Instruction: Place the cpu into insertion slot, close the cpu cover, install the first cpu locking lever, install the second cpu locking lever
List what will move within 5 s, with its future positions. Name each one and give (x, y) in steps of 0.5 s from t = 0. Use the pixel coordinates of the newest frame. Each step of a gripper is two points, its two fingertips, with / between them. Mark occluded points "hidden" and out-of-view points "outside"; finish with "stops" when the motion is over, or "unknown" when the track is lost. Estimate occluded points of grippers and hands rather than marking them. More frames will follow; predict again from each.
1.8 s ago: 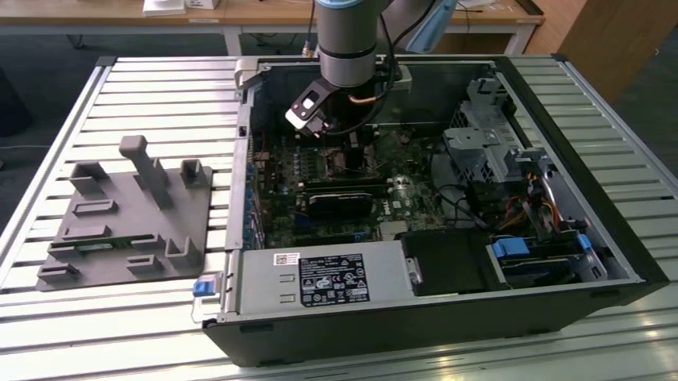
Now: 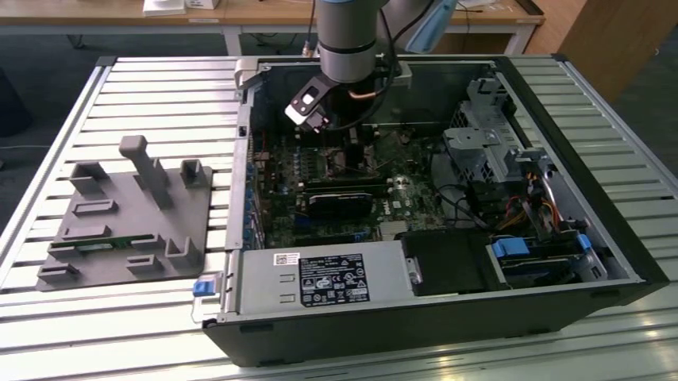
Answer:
gripper: (351, 176)/(348, 155) (352, 173)/(348, 152) (351, 171)/(348, 157) (350, 168)/(349, 162) (350, 166)/(350, 166) (350, 167)/(350, 166) (350, 166)/(350, 166) (350, 164)/(350, 164) stops

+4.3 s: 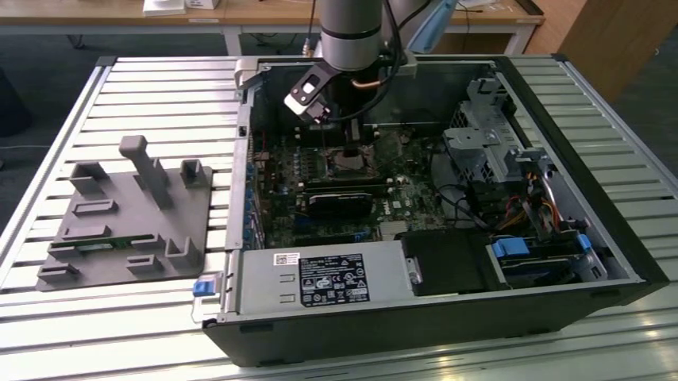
gripper: (351, 161)/(351, 161) (351, 160)/(351, 159) (351, 157)/(351, 157) (351, 154)/(351, 153) (351, 148)/(351, 148) (351, 147)/(351, 146) (357, 146)/(357, 146) (365, 145)/(365, 145) (367, 141)/(367, 140) (377, 140)/(377, 140) (386, 140)/(386, 140)

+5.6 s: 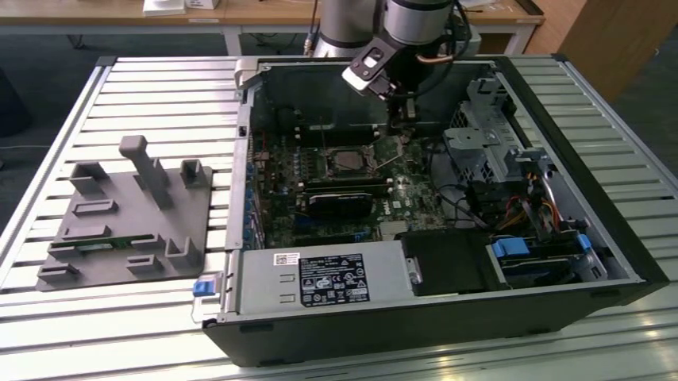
gripper: (393, 140)/(392, 139) (397, 140)/(397, 140) (400, 141)/(400, 141) (404, 142)/(404, 142) (407, 142)/(407, 142) (410, 143)/(410, 143) stops

